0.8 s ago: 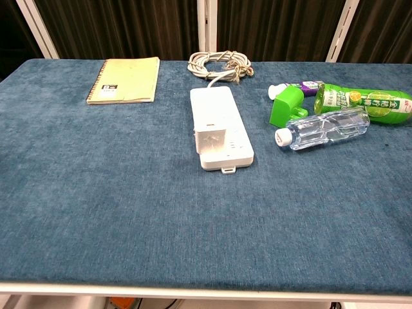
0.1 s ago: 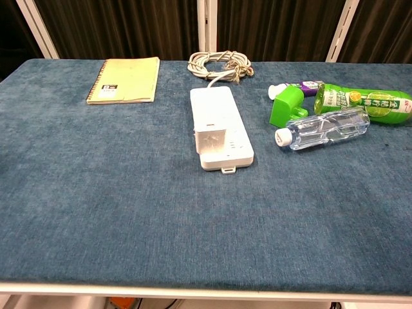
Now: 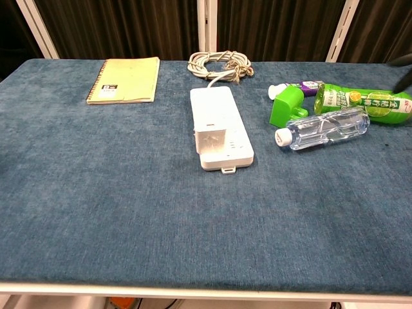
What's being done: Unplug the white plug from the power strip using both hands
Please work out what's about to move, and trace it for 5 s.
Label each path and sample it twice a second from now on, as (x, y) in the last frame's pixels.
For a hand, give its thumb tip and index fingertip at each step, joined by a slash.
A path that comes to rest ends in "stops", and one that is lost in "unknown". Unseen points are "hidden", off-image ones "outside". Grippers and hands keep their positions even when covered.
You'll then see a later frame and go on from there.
white plug: (210, 138) (210, 138) (209, 138) (186, 137) (176, 136) (176, 136) (176, 136) (176, 136) (177, 136) (179, 136) (180, 130)
white power strip: (220, 128) (220, 128) (220, 128) (205, 131) (199, 133) stops
left hand: outside outside outside outside outside (108, 140)/(144, 100) (149, 145)/(184, 110) (175, 149)/(202, 125) (175, 151)/(196, 134) (178, 153)/(196, 136) (178, 147)/(197, 129)
right hand: (411, 129)/(393, 92) (289, 164)/(259, 129) (245, 180)/(220, 153) (210, 179)/(180, 144) (232, 146)/(201, 113) (239, 119)/(209, 99) (231, 119)/(206, 105) (233, 122)/(208, 110) (233, 123)/(206, 111) stops

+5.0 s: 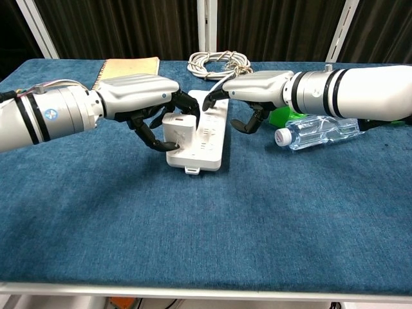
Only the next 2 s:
white plug: (180, 130) (179, 126) (151, 98) (93, 124) (84, 126)
left hand: (178, 146)/(197, 128) (177, 141)/(196, 122) (152, 114)/(169, 86) (88, 133)/(109, 106) outside
right hand: (231, 122)/(204, 111) (230, 126)/(202, 116) (233, 118)/(205, 105) (272, 68)/(241, 45) outside

